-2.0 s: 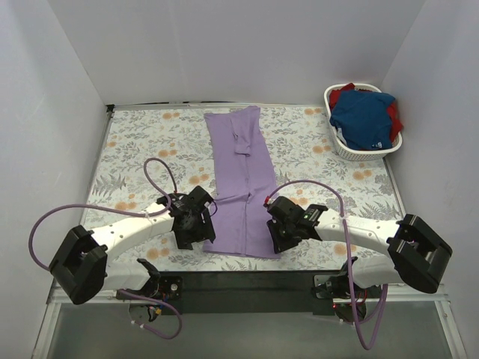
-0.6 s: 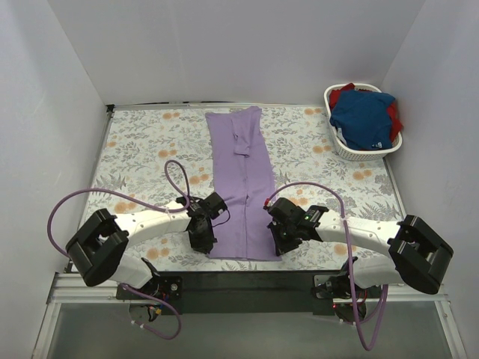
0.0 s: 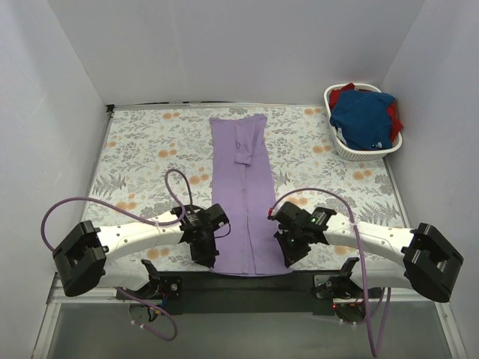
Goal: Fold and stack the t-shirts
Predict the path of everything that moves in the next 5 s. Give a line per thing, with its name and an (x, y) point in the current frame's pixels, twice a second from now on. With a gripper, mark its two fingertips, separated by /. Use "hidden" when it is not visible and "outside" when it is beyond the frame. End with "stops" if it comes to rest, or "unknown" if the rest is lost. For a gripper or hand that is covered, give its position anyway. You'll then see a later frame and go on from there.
purple t-shirt: (245, 196) (244, 174) (243, 168) (242, 166) (242, 164) (242, 164) (242, 165) (242, 167) (240, 170) (238, 165) (237, 163)
robot's left gripper: (211, 266)/(213, 266) (219, 203)/(221, 202) (213, 183)/(215, 183) (213, 173)/(215, 172) (213, 169)/(215, 168) (207, 171)/(220, 165) (223, 192)/(228, 190) (222, 206)/(225, 204) (216, 191)/(220, 188) (221, 169)/(222, 168) (211, 185)/(214, 181)
robot's right gripper: (286, 264)/(286, 264) (277, 192)/(277, 192) (276, 178)/(276, 178) (273, 166)/(273, 166) (274, 163)/(274, 163) (269, 165)/(274, 164) (255, 170)/(259, 168) (253, 158)/(257, 157) (255, 163)/(259, 163) (268, 165)/(270, 167) (251, 181)/(253, 181)

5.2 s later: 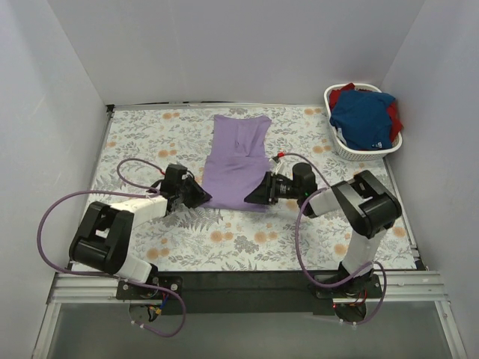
purple t-shirt: (237, 163) (236, 165) (236, 165) (236, 165) (236, 165) (237, 166) (237, 168) (237, 168) (239, 170) (244, 199) (247, 203)
robot's left gripper: (209, 198)/(212, 196) (199, 208)/(203, 204) (181, 205)/(198, 194) (184, 207)/(203, 198) (188, 208)/(207, 200) (189, 209)/(209, 202) (198, 213)/(213, 209) (200, 217)/(211, 214) (207, 217)/(210, 216) (206, 258)/(209, 258) (222, 222)/(224, 222)
robot's right gripper: (245, 198)/(247, 199) (259, 209)/(263, 212) (253, 195)/(263, 194) (259, 206)/(269, 204) (260, 210)/(269, 208) (264, 209)/(264, 209) (269, 212)/(269, 212) (269, 212)/(269, 212) (269, 213)/(269, 213) (277, 261)/(277, 261) (279, 219)/(279, 219)

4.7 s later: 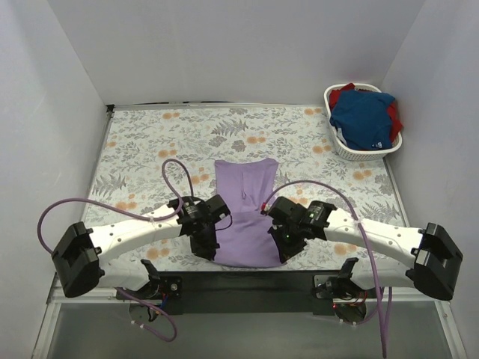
purple t-shirt: (246, 214) (248, 193) (251, 176) (250, 175) (248, 175) (248, 175) (243, 168) stops
robot's left gripper: (211, 258)/(213, 258) (219, 196)/(221, 195) (216, 168)/(218, 167) (213, 170)/(215, 169) (209, 165)/(215, 161) (214, 158)/(218, 155) (220, 157)/(221, 156) (211, 155)/(216, 150) (215, 196)/(217, 194) (192, 171)/(199, 165) (174, 170)/(185, 165)
robot's right gripper: (282, 260)/(282, 260) (280, 192)/(280, 192) (271, 145)/(271, 145) (264, 147)/(264, 147) (266, 150)/(267, 149) (259, 138)/(264, 136) (254, 148)/(258, 149) (261, 147)/(266, 149) (262, 185)/(265, 187) (264, 160)/(268, 161) (255, 138)/(260, 141)

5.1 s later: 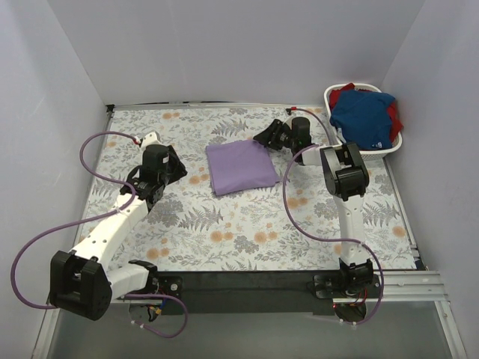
purple t-shirt: (241, 166) (241, 166) (241, 166) (241, 167) (242, 168) (233, 166) (194, 157) (155, 145) (149, 141) (141, 133) (133, 126)
robot's left gripper: (172, 170)/(183, 165) (163, 171)/(186, 160) (163, 172)/(186, 161) (178, 180)/(200, 170) (202, 181)/(218, 175) (210, 174)/(211, 174) (157, 152)/(159, 151) (122, 150)/(139, 140) (162, 155)/(180, 155) (164, 156)/(168, 156) (145, 137)/(147, 137)
robot's right gripper: (254, 138)/(259, 141) (266, 147)/(274, 148) (265, 172)/(274, 171) (269, 180)/(278, 177) (278, 184)/(295, 179) (283, 190)/(302, 185) (284, 191)/(302, 185) (281, 197)/(298, 191) (280, 203)/(297, 196) (280, 206)/(297, 199) (279, 208)/(295, 202)

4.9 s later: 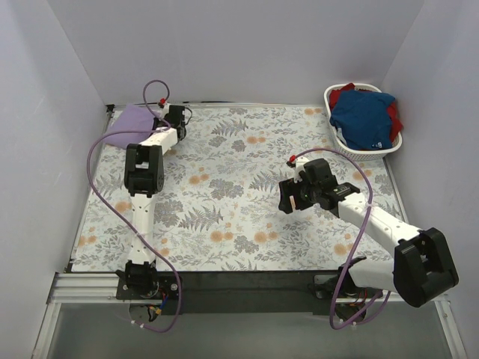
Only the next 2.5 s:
robot's left gripper: (149, 141)/(151, 141) (146, 137)/(148, 137) (155, 135)/(157, 135) (147, 132)/(158, 130) (189, 125)/(212, 119) (121, 168)/(145, 156)
robot's right gripper: (279, 207)/(295, 201) (279, 209)/(295, 204) (281, 209)/(297, 204) (285, 209)/(302, 203) (307, 173)/(334, 170) (343, 181)/(373, 182)

